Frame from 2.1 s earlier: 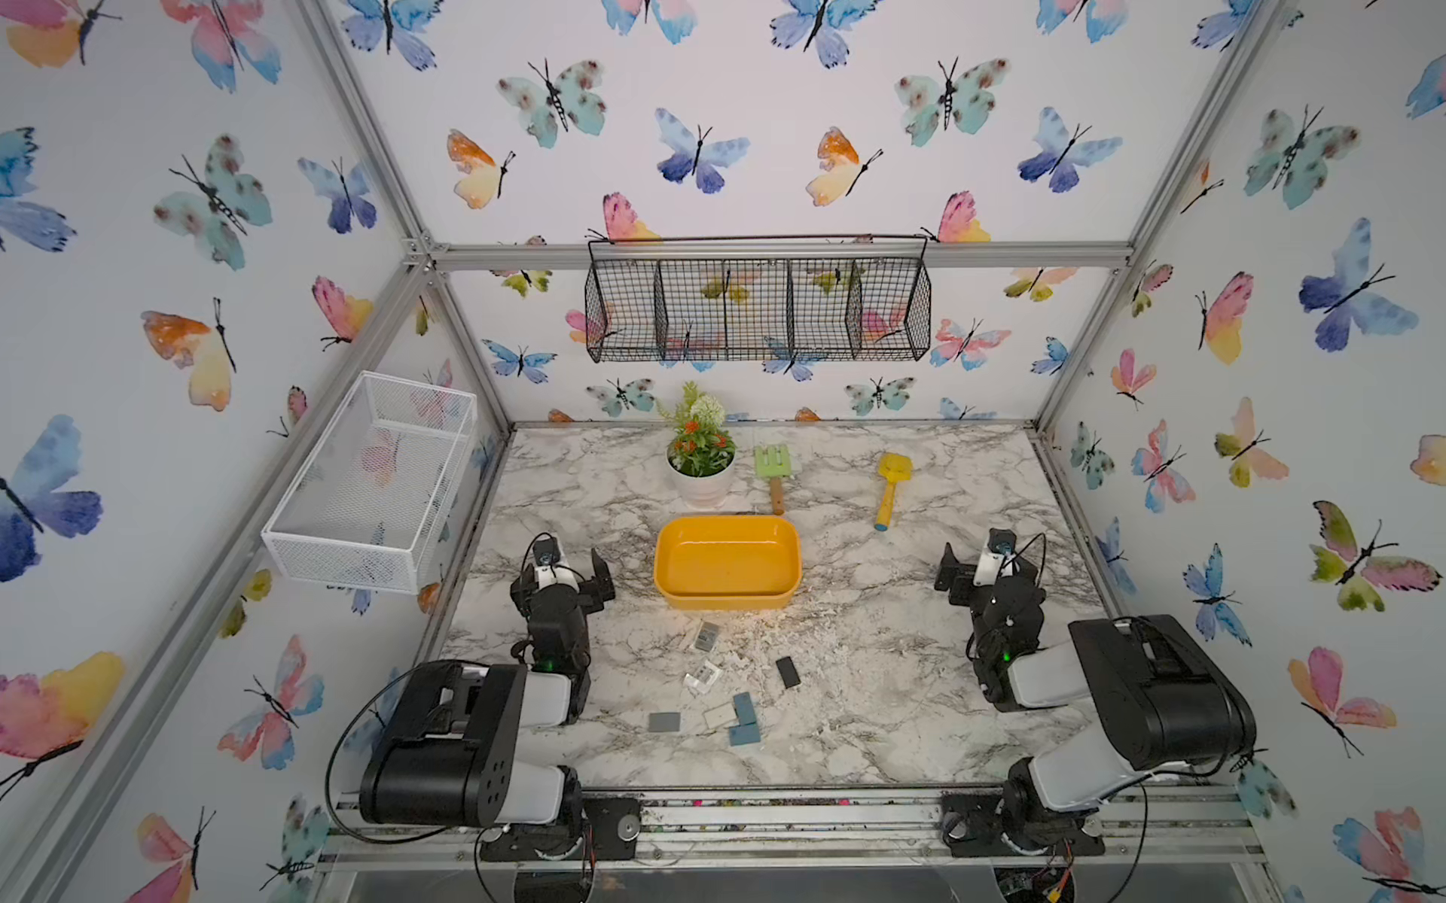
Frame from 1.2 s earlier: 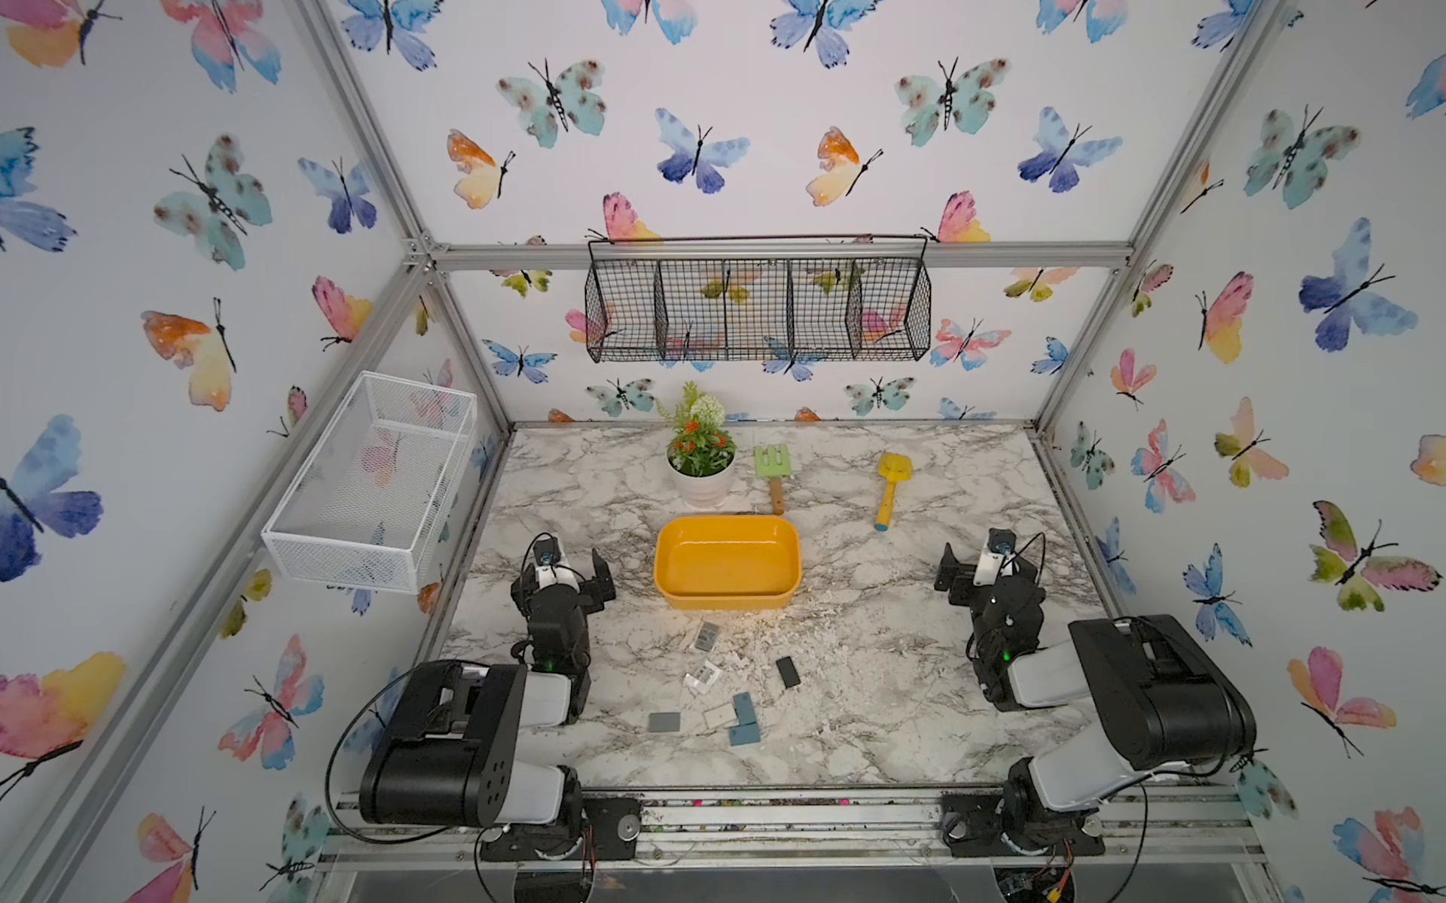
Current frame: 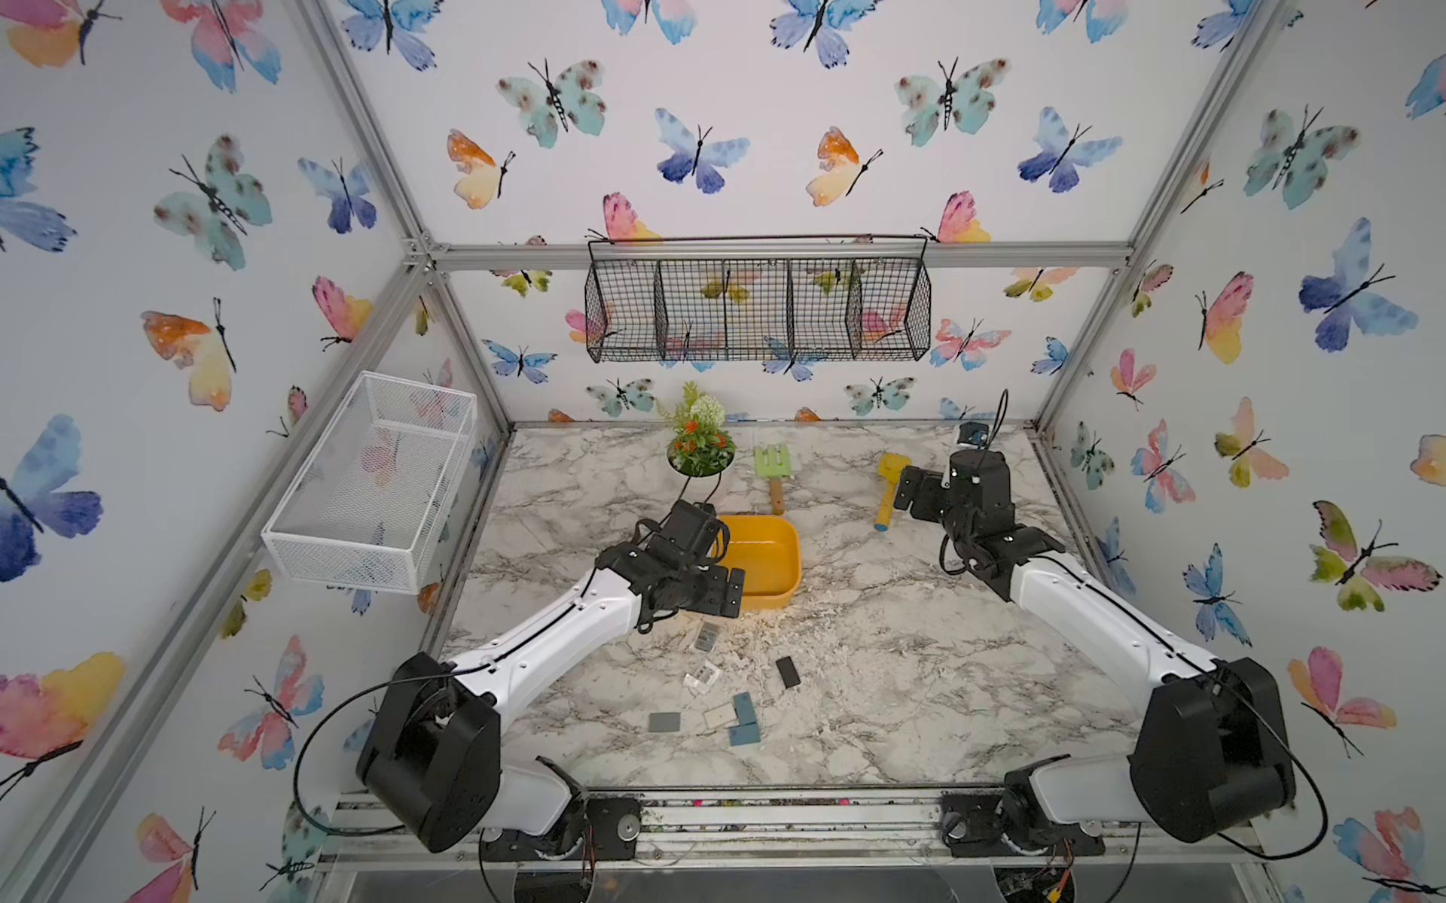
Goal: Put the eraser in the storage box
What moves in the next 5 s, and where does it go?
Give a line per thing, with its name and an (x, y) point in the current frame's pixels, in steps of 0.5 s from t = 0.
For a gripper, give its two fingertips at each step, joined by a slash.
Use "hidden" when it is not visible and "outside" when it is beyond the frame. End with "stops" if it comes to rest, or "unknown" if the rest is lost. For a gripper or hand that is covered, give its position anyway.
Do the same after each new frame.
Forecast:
small gray eraser: (707, 637) hidden hidden hidden hidden hidden hidden hidden hidden (684, 550) (682, 546)
robot's left gripper: (681, 583)/(738, 592) (686, 644)/(741, 655) (689, 647)/(735, 655) (692, 636)/(718, 639) (697, 640)/(710, 641) (696, 570)/(712, 571) (679, 537)/(692, 537) (687, 547)/(700, 548) (683, 550)/(696, 551) (669, 548)/(711, 548) (681, 512)/(728, 517)
robot's right gripper: (903, 473)/(961, 484) (896, 501)/(951, 511) (898, 502)/(953, 513) (898, 507)/(954, 517) (898, 507)/(953, 518) (897, 511)/(952, 521) (895, 513)/(951, 523) (893, 519)/(947, 528) stops

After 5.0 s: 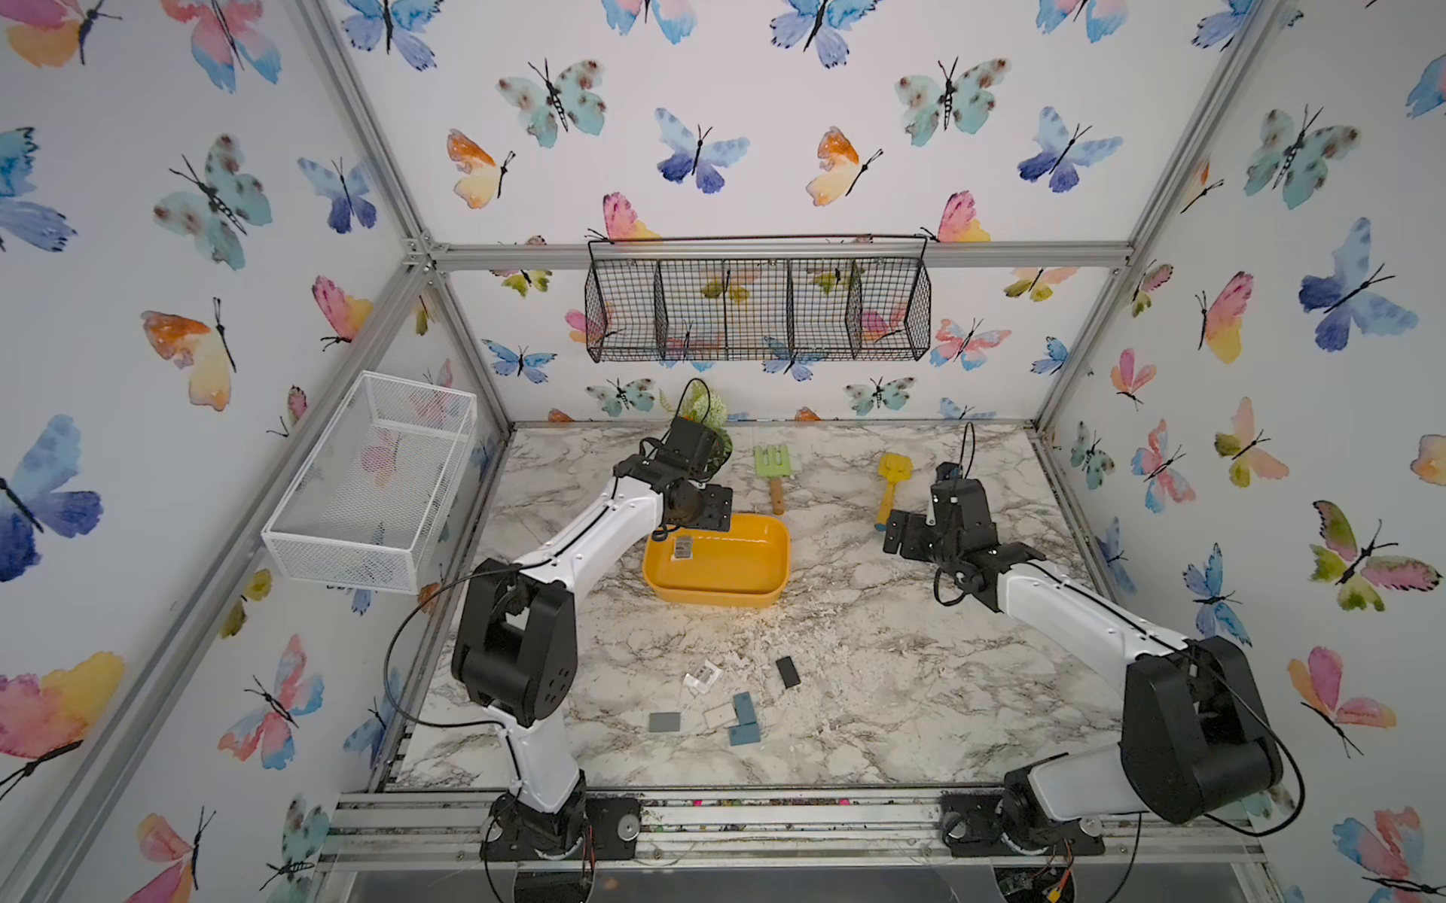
white eraser with printed label: (703, 675) (703, 675) hidden hidden hidden hidden hidden (688, 568) (700, 560) (708, 557) (709, 550)
robot's left gripper: (680, 512)/(726, 516) (666, 607)/(716, 624) (674, 682)/(722, 698) (679, 676)/(723, 687) (688, 665)/(715, 672) (691, 668)/(709, 672) (697, 623)/(716, 627) (686, 547)/(705, 551) (697, 545)/(714, 549) stops

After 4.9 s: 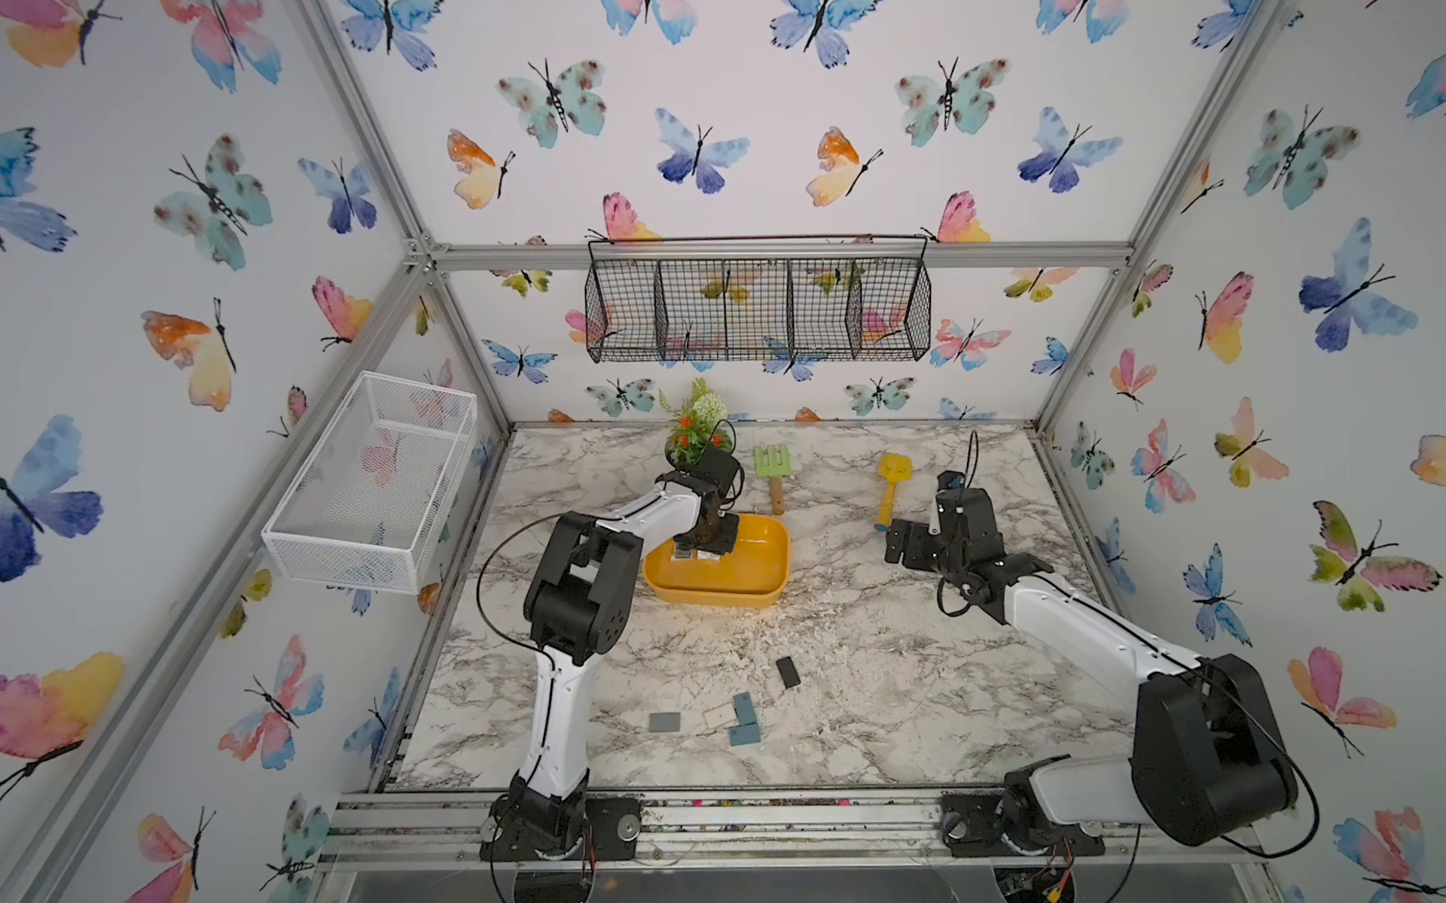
robot's left gripper: (705, 541)/(720, 543) (695, 537)/(730, 542) (705, 479)/(749, 484) (645, 503)/(697, 505) (606, 527)/(661, 522) (566, 539)/(619, 520) (567, 538)/(619, 520) (569, 537)/(621, 519) (574, 538)/(625, 520) (581, 526)/(630, 510) (580, 521)/(628, 503)
robot's right gripper: (889, 532)/(943, 541) (888, 532)/(941, 540) (814, 560)/(864, 543) (766, 663)/(814, 637) (759, 680)/(805, 657) (761, 682)/(801, 663) (768, 677)/(795, 665) (779, 673)/(792, 667) (776, 639)/(788, 634) (758, 559)/(769, 555) (738, 560)/(749, 556)

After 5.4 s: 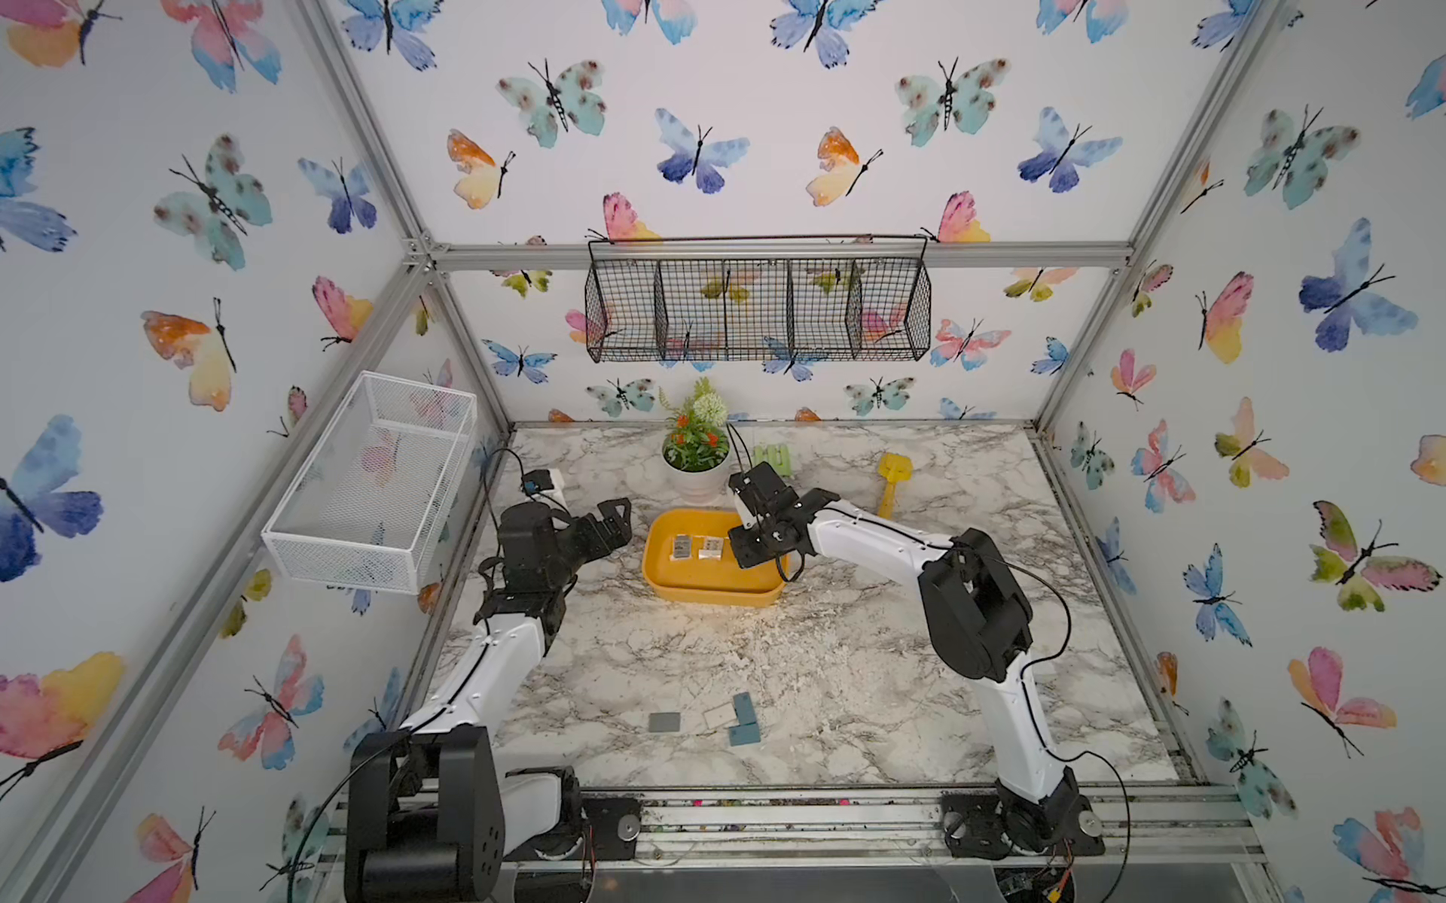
robot's right gripper: (735, 553)/(745, 550) (730, 555)/(741, 551) (724, 549)/(738, 544) (717, 548)/(745, 538) (720, 517)/(761, 501) (757, 686)/(799, 662) (750, 734)/(790, 704) (731, 734)/(769, 703) (720, 730)/(755, 702) (725, 728)/(757, 700) (733, 720)/(750, 705)

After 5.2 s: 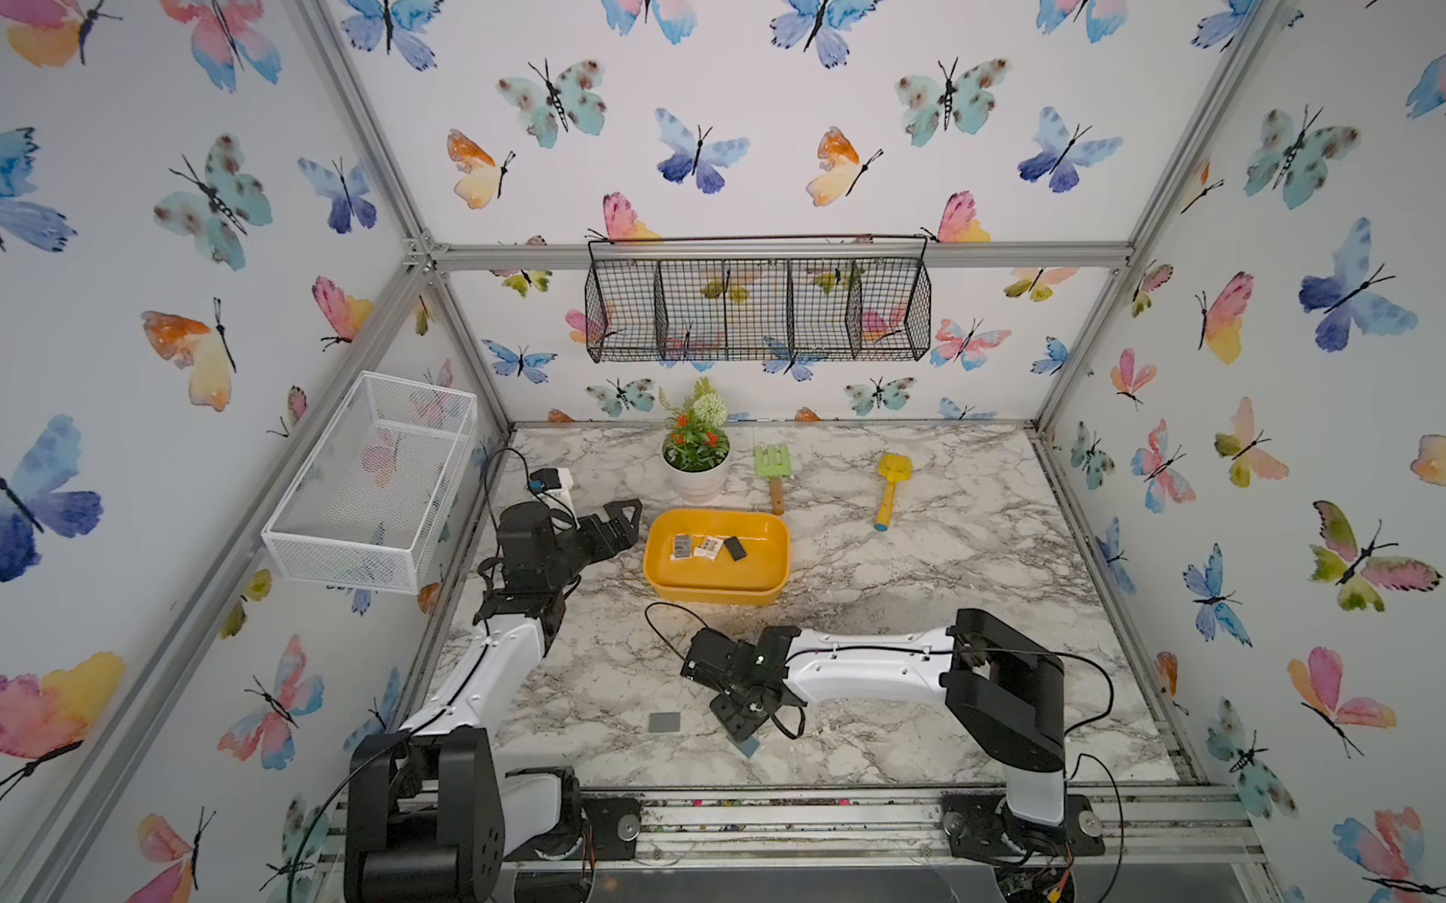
robot's right gripper: (735, 718)/(753, 702) (741, 714)/(751, 705) (743, 715)/(767, 693) (750, 709)/(766, 694) (768, 677)/(778, 668) (753, 529)/(764, 523) (750, 542)/(760, 536) (753, 551)/(762, 546) (745, 552)/(764, 541) (739, 526)/(766, 512) (739, 656)/(764, 622)

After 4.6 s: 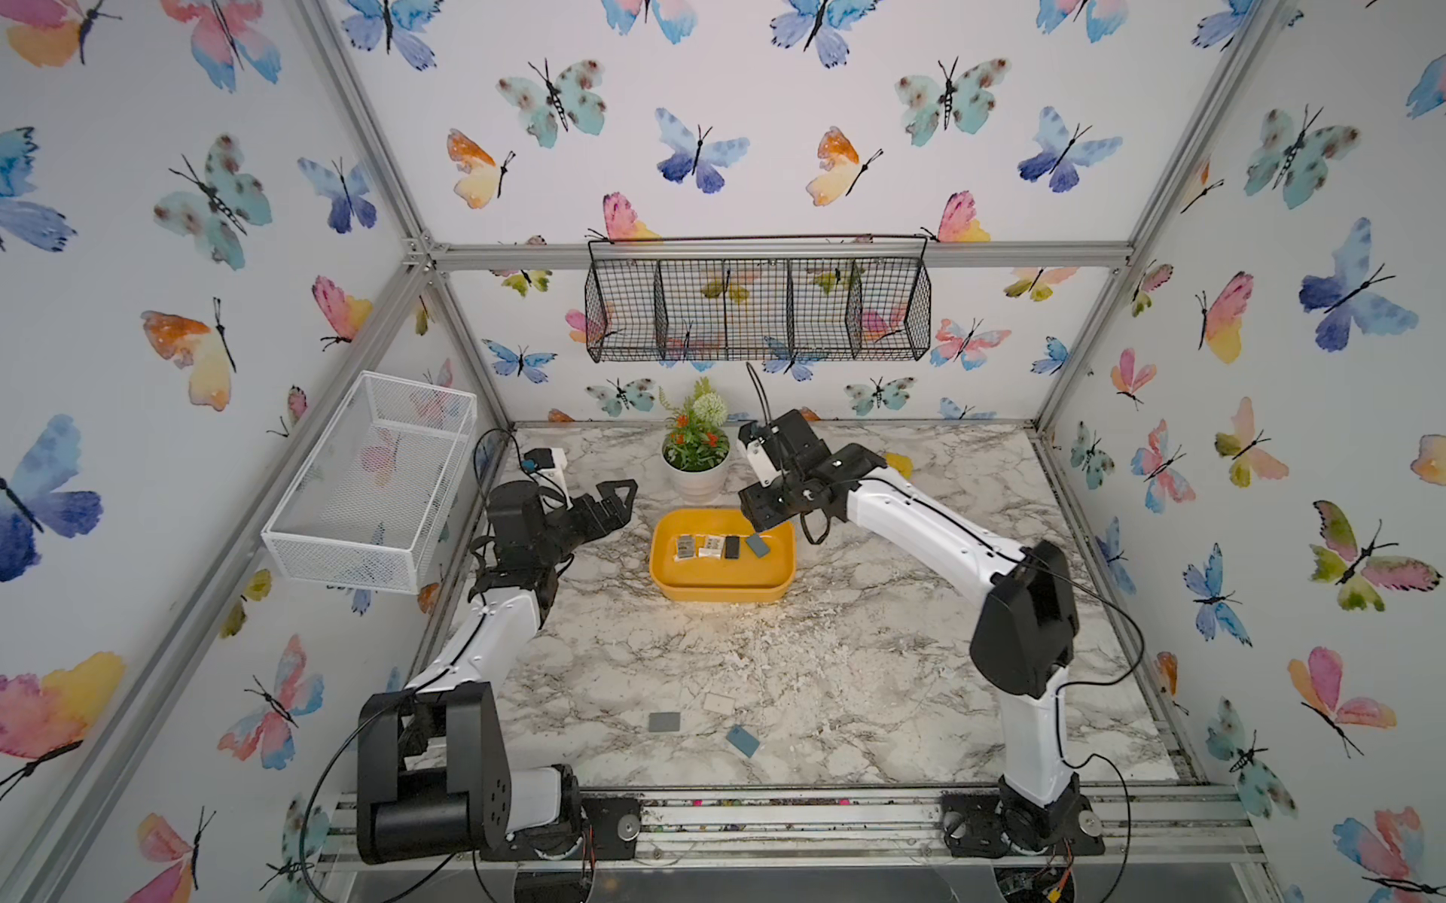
robot's left gripper: (593, 499)/(634, 484) (591, 498)/(632, 483) (561, 504)/(597, 482) stops
robot's right gripper: (743, 511)/(773, 496) (747, 697)/(770, 659) (721, 726)/(741, 682) (713, 722)/(728, 688) (715, 710)/(722, 695) (695, 655)/(702, 643) (688, 533)/(696, 524) (692, 554)/(699, 546) (698, 576)/(706, 568) (690, 582)/(710, 561) (682, 539)/(706, 516)

